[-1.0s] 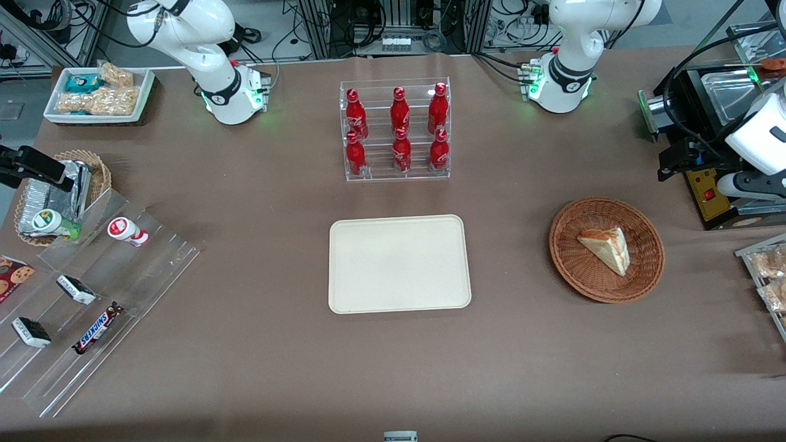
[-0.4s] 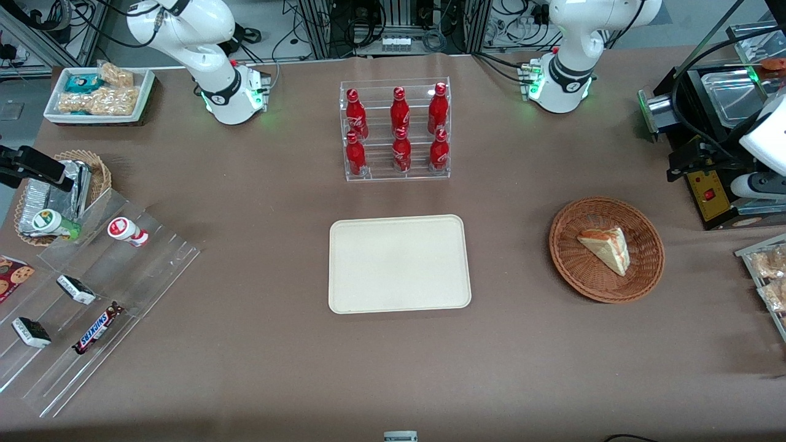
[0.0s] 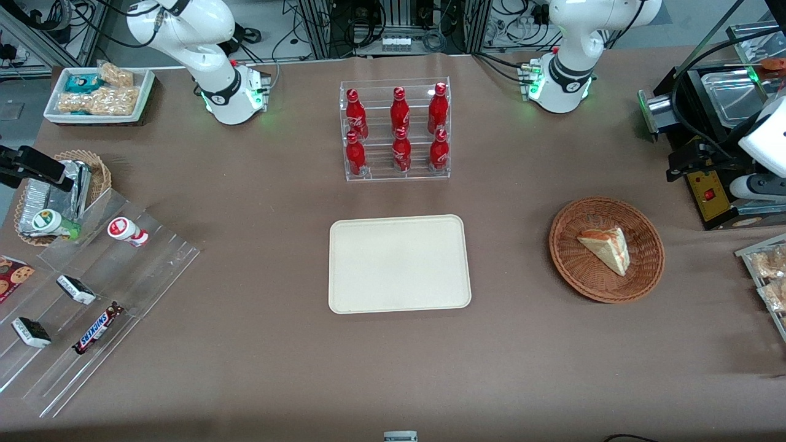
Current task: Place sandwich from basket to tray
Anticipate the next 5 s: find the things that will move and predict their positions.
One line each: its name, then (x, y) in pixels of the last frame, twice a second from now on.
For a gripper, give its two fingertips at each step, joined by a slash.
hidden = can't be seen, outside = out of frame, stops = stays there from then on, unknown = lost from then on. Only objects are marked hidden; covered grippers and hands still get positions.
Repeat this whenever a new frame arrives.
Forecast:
triangular sandwich: (607, 249) (607, 249) (607, 249) (607, 249) (607, 249) (606, 251) (579, 253) (499, 258) (432, 266) (398, 265) (398, 266)
gripper: (670, 178)/(722, 181) (648, 197)/(694, 200) (618, 228)/(656, 225) (616, 251)/(639, 227) (606, 252)/(621, 228) (613, 248)/(617, 242) (593, 251)/(597, 246) (498, 249)/(503, 247) (425, 256)/(430, 254) (395, 253)/(399, 252) (398, 254)/(403, 254)

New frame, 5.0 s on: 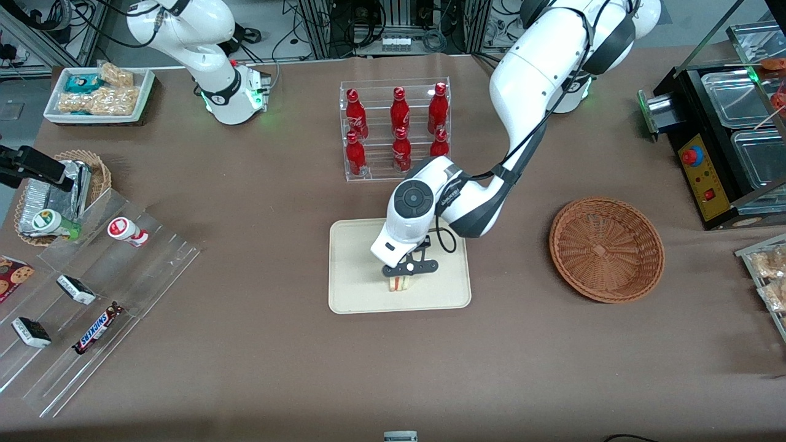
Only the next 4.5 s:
gripper: (398, 254)/(404, 254) (385, 254)/(415, 248) (416, 247)/(454, 237) (490, 248)/(529, 235) (558, 229)/(600, 220) (609, 194)/(656, 193) (648, 188)/(700, 190) (648, 188)/(697, 191) (643, 189)/(691, 192) (644, 181)/(692, 185)

